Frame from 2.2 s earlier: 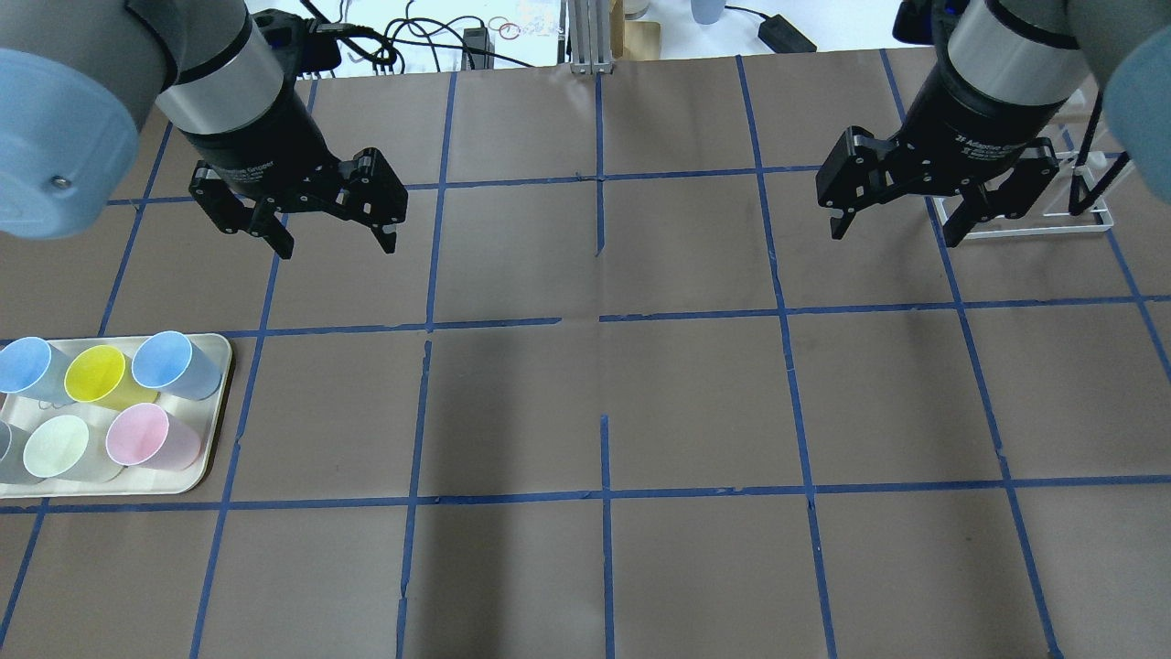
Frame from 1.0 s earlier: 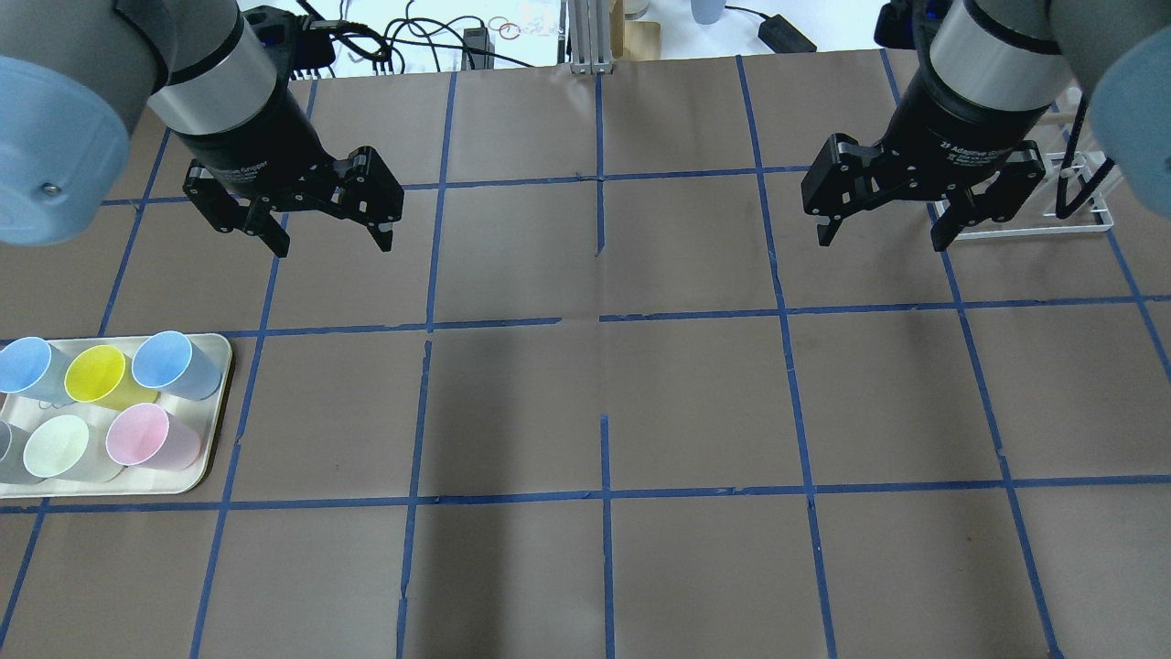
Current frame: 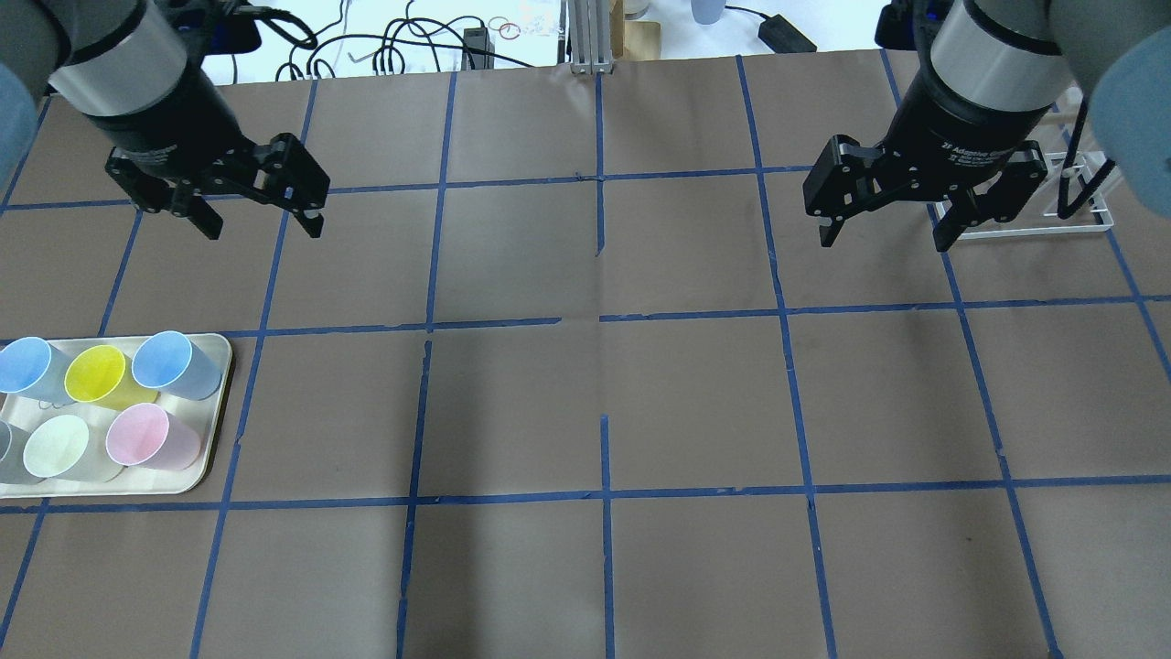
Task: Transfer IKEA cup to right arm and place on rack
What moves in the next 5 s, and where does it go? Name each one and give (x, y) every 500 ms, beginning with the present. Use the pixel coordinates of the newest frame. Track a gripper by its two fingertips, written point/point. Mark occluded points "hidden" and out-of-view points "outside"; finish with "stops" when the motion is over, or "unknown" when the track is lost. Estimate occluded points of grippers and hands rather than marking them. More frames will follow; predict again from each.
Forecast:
robot's left gripper: (222, 233)/(316, 231) (72, 243)/(153, 252) outside/(35, 310) outside outside outside outside outside outside outside outside
robot's right gripper: (832, 238)/(936, 242) (843, 239)/(953, 244) (845, 248)/(956, 253) (847, 250)/(959, 256) stops

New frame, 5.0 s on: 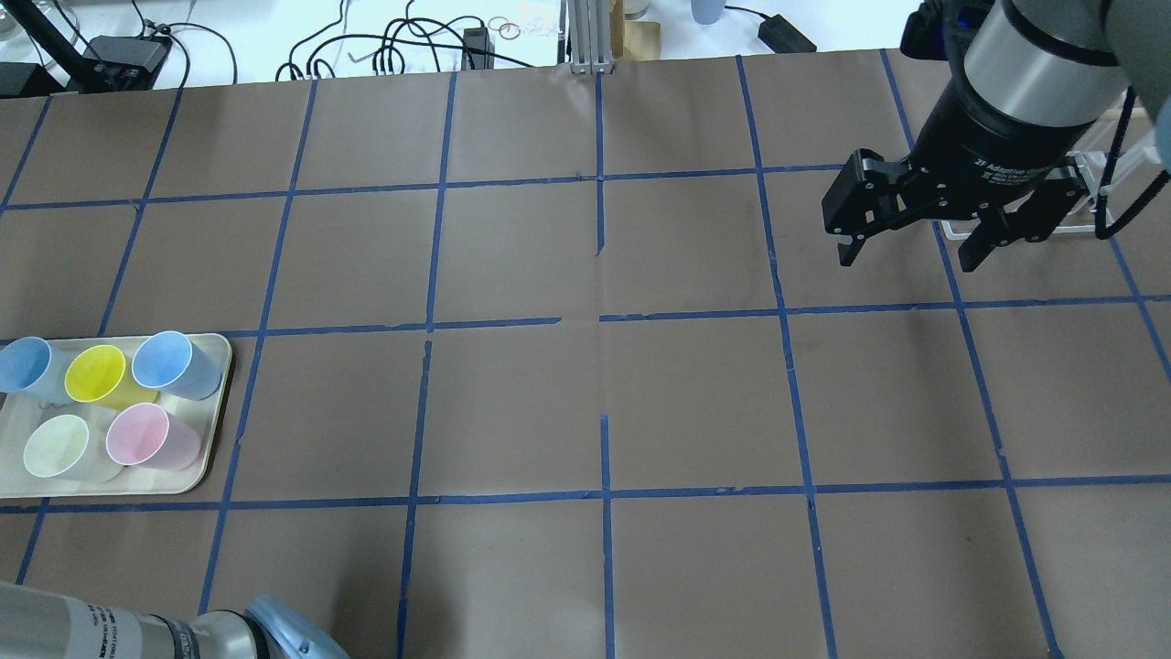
pale grey plastic cup: hidden (21, 336) (147, 238) (325, 162) (454, 111) (561, 70) (631, 47) (656, 44) stops
robot's left gripper: outside outside (123, 244)/(123, 244) (308, 181)/(308, 180) (461, 129)/(461, 127) (559, 99)/(559, 96) (604, 87)/(604, 84) (628, 83)/(629, 80) stops
robot's right gripper: (849, 256)/(960, 262) (837, 254)/(945, 261) (749, 228)/(844, 252) (702, 133)/(771, 194) (700, 47)/(727, 143) (704, 4)/(711, 115) outside/(699, 100) outside/(689, 97) outside/(684, 98) outside/(679, 100) (681, 0)/(675, 97)

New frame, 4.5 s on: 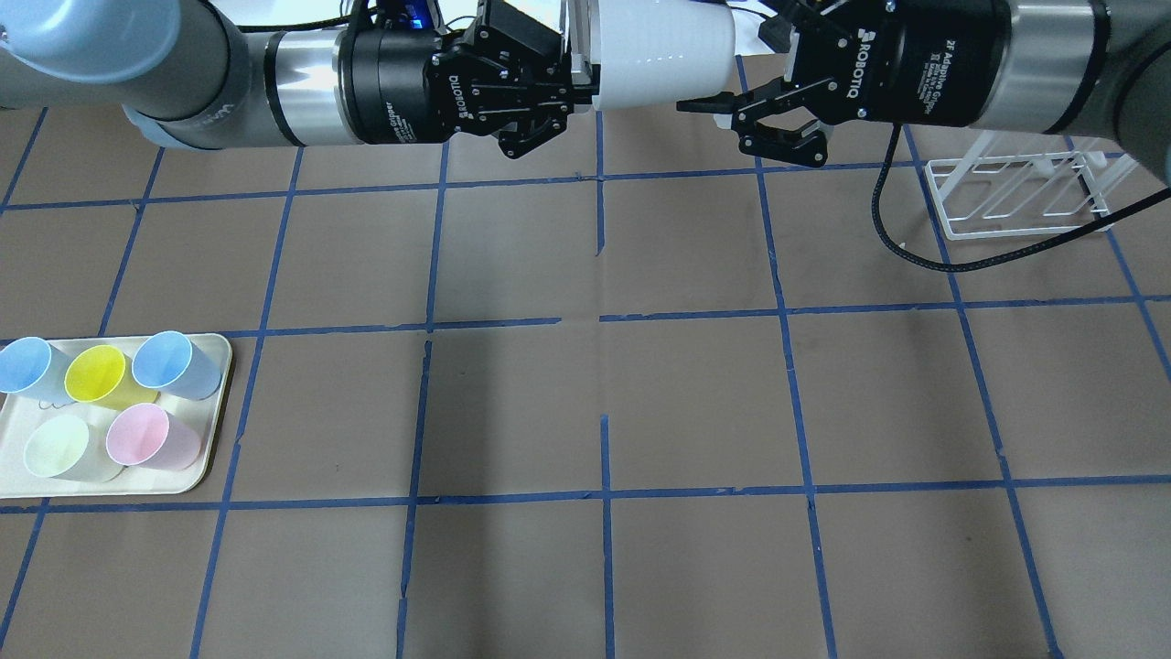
pale grey plastic cup: (664, 49) (662, 46) (673, 38) (729, 28) (794, 83) (849, 181) (911, 215) (977, 208) (1037, 198) (1073, 182) (1085, 169)
robot's left gripper: (634, 85)/(634, 81) (634, 86)/(634, 82) (625, 114)/(628, 49) (609, 117)/(611, 11) (567, 162)/(590, 83) (472, 218)/(524, 184) (362, 214)/(439, 196) (292, 160)/(380, 148) (270, 148)/(361, 137) (271, 168)/(362, 157) (269, 182)/(362, 171)
robot's right gripper: outside/(678, 99) (682, 0)/(675, 97) outside/(683, 85) outside/(743, 55) (815, 41)/(817, 121) (850, 143)/(878, 195) (908, 200)/(953, 229) (980, 203)/(1037, 210) (1022, 174)/(1079, 171) (1068, 161)/(1126, 155) (1077, 145)/(1135, 138)

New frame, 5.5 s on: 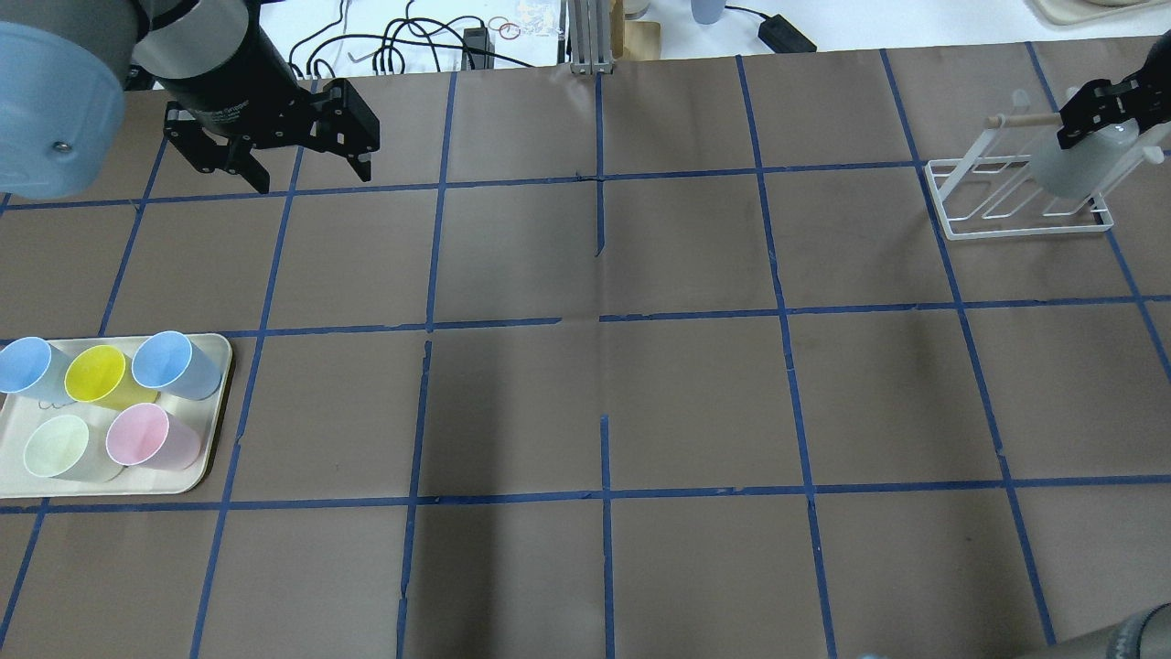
pale grey plastic cup: (1081, 157) (1068, 159) (1056, 168) (1043, 180) (1037, 186) (1034, 190) stops
robot's right gripper: (1072, 136)/(1129, 128) (1060, 139)/(1116, 132) (1051, 145)/(1105, 138) (1036, 159)/(1087, 153) (1025, 171)/(1074, 166) (1020, 167)/(1092, 161) (1042, 158)/(1121, 151) (1005, 163)/(1092, 157) (936, 175)/(1033, 171) (835, 222)/(937, 215) (838, 248)/(942, 242)

